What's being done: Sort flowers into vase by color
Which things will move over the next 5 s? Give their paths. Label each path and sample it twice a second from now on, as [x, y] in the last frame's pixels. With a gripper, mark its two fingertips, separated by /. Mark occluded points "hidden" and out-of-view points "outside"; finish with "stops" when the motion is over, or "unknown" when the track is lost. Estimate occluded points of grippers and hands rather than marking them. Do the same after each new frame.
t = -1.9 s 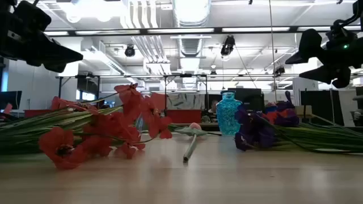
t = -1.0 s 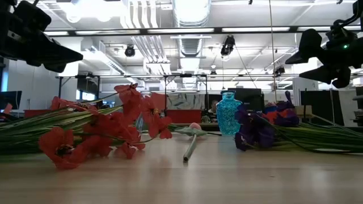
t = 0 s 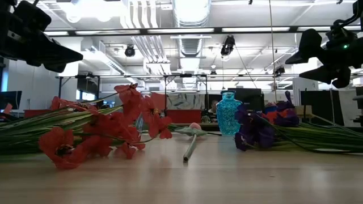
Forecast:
robot's left gripper: [80, 57]/[80, 57] [80, 57]/[80, 57] [82, 7]/[82, 7] [83, 10]/[83, 10] [83, 8]/[83, 8] [91, 10]/[91, 10] [94, 11]/[94, 11] [98, 15]/[98, 15] stops
robot's right gripper: [286, 66]/[299, 75] [284, 63]/[296, 75] [285, 21]/[276, 46] [287, 76]/[294, 90] [344, 76]/[354, 91] [311, 77]/[313, 90] [314, 98]/[319, 106] [340, 93]/[342, 103] [349, 115]/[353, 125] [336, 138]/[342, 144] [341, 153]/[342, 154]

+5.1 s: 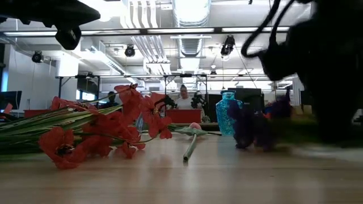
purple flower bunch: [286, 126] [224, 18] [162, 5] [161, 20] [152, 28] [152, 30] [151, 32] [151, 34] [147, 45] [153, 65] [151, 67]
robot's left gripper: [99, 15]/[99, 15] [99, 13]/[99, 13] [92, 12]/[92, 12] [82, 11]/[82, 11] [81, 13]/[81, 13] [81, 14]/[81, 14] [81, 14]/[81, 14] [81, 14]/[81, 14] [81, 14]/[81, 14] [83, 25]/[83, 25] [85, 61]/[82, 54]
robot's right gripper: [335, 140]/[335, 140] [212, 23]/[212, 25] outside [158, 14]/[159, 14] [150, 30]/[150, 30] [150, 31]/[150, 32] [150, 32]/[150, 33] [148, 36]/[150, 37] [145, 50]/[152, 53] [150, 56]/[161, 62] [163, 58]/[175, 65]

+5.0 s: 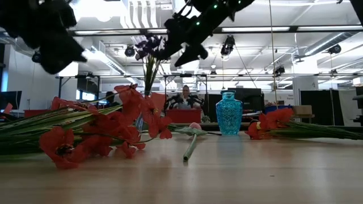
yellow tulip: hidden hidden hidden hidden hidden [86, 15] [124, 10] [161, 11] [196, 21] [231, 31] [230, 41]
robot's left gripper: [85, 61]/[82, 54] [75, 115]/[72, 109] [80, 132]/[79, 134] [78, 141]/[78, 141] [93, 67]/[93, 67] outside outside outside [120, 30]/[119, 18] [111, 46]/[111, 37] [111, 47]/[111, 38]
robot's right gripper: [163, 58]/[175, 65] [199, 49]/[211, 58] [202, 14]/[211, 32] outside/[212, 17] outside/[219, 13] outside outside outside [208, 0]/[208, 0] [225, 22]/[225, 22] [220, 36]/[220, 36]

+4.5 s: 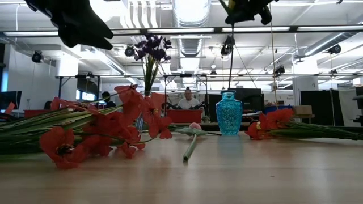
yellow tulip: [231, 31] [230, 41] [229, 52] [231, 69] [239, 69] stops
pink tulip: hidden hidden hidden hidden hidden hidden hidden hidden [95, 53] [76, 26] [86, 13]
robot's left gripper: [111, 46]/[111, 37] [111, 47]/[111, 38] [106, 56]/[109, 48] [97, 70]/[103, 64] [81, 94]/[92, 96] [76, 115]/[87, 117] [75, 128]/[84, 132] [77, 131]/[78, 131] [90, 90]/[90, 90] outside outside
robot's right gripper: [225, 22]/[225, 22] [220, 36]/[220, 36] [220, 41]/[223, 41] [221, 44]/[231, 47] [226, 38]/[238, 44] [225, 31]/[236, 40] [224, 31]/[236, 40] [223, 28]/[234, 40] [222, 23]/[232, 36] outside/[217, 3] outside

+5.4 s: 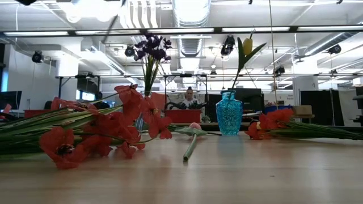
pink tulip: [115, 18] [141, 16] [157, 16] [163, 12] [225, 28] [228, 33] [227, 39] [230, 61] [237, 61] stops
red poppy bunch: [86, 129] [86, 129] [86, 129] [86, 129] [86, 129] [86, 129] [86, 129] [86, 129] [86, 129] [84, 120] [70, 73]
robot's left gripper: outside outside outside outside outside [114, 25]/[109, 7] [94, 39]/[85, 19] [70, 79]/[45, 66] [16, 122]/outside outside outside
robot's right gripper: outside outside outside outside outside [218, 19]/[218, 19] [216, 26]/[218, 26] [218, 33]/[227, 33] [215, 23]/[227, 27] [212, 1]/[223, 9] outside

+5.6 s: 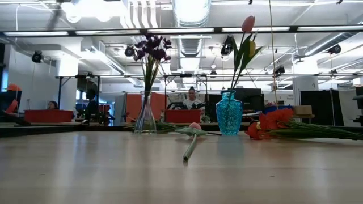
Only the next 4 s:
red poppy bunch: [54, 16] [123, 13] [143, 17] [150, 21] [169, 22] [173, 23] [173, 23] [171, 24] [167, 25]
robot's left gripper: outside outside outside [133, 28]/[134, 22] [123, 82]/[127, 80] [135, 92]/[140, 90] [144, 99]/[150, 98] [148, 101]/[151, 100] [148, 101]/[151, 101]
robot's right gripper: outside outside outside [160, 2]/[160, 2] [169, 20]/[169, 21] [169, 18]/[169, 18] [169, 18]/[169, 18] [167, 17]/[167, 18] [163, 18]/[163, 18]

